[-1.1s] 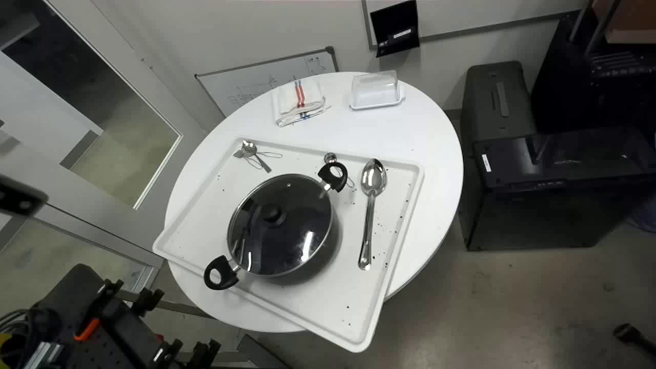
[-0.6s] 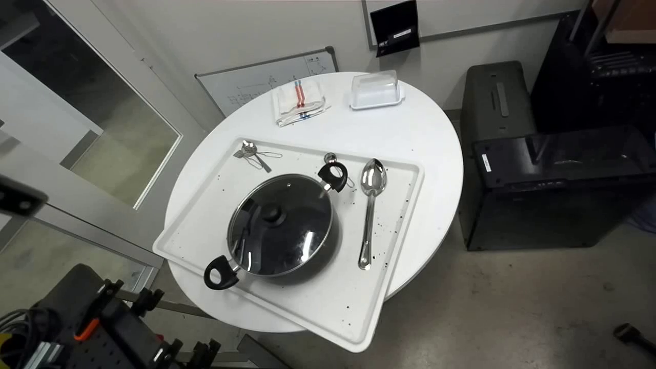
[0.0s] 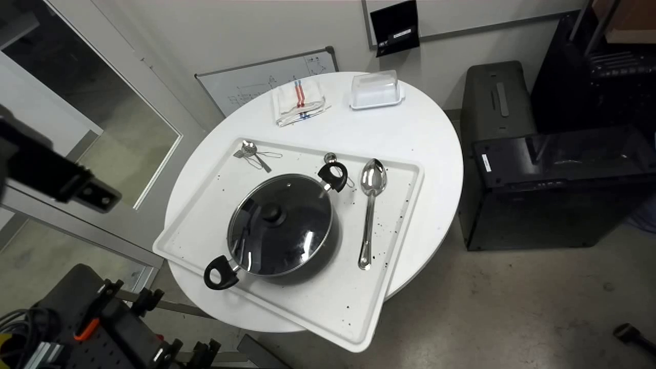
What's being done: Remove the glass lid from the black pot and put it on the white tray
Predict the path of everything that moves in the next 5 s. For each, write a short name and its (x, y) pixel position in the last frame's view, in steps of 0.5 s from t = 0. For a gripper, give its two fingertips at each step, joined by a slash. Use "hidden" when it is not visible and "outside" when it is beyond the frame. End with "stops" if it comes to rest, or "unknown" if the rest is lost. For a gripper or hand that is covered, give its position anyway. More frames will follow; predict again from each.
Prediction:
gripper: (111, 206)/(58, 170) (190, 204)/(147, 179) (242, 209)/(207, 191) (269, 222)/(239, 204) (279, 224)/(250, 209) (289, 220)/(261, 207) (292, 214)/(264, 203) (288, 213)/(261, 201) (288, 215)/(261, 203) (284, 214)/(269, 207) (284, 213)/(269, 207)

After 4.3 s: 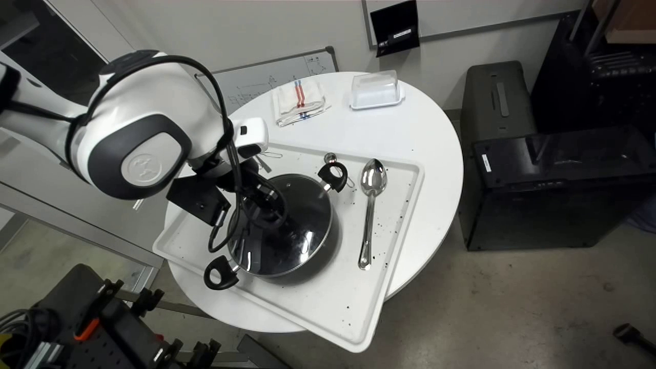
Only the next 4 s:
glass lid with black knob: (280, 224) (278, 224) (276, 224) (266, 219) (250, 207) (226, 195) (208, 193) (208, 204) (216, 214)
gripper: (285, 216)/(267, 208) (284, 213)/(269, 207) (281, 214)/(267, 207) (271, 208)/(256, 201) (255, 194)/(240, 191) (228, 180)/(214, 181) (207, 177)/(194, 180) (208, 188)/(195, 192) (219, 201)/(206, 204)

